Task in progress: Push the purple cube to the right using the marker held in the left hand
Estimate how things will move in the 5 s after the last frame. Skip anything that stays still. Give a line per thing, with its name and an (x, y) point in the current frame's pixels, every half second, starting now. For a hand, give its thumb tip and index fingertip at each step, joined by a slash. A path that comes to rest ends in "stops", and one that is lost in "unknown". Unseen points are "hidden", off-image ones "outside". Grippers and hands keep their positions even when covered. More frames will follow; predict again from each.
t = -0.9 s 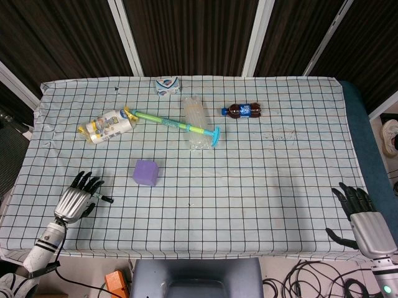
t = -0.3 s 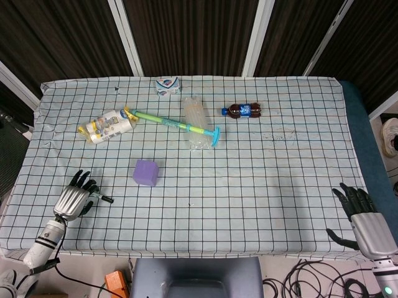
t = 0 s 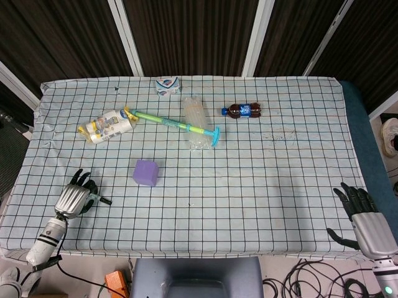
purple cube: (146, 173) (146, 173) (146, 173) (146, 173) (146, 173) (150, 173) (165, 175) (181, 178) stops
marker with black cap: (97, 197) (97, 197) (98, 193) (100, 185) (103, 174) (121, 171) (139, 173) (155, 177) (144, 178) (120, 184) (120, 176)
left robot hand: (93, 200)/(96, 192) (93, 199)/(95, 193) (93, 196)/(93, 191) (96, 187)/(95, 182) (99, 176)/(98, 172) (118, 173)/(117, 168) (135, 175)/(135, 170) (151, 179)/(151, 173) (139, 180)/(139, 175) (116, 191)/(115, 181) (116, 197)/(118, 168)

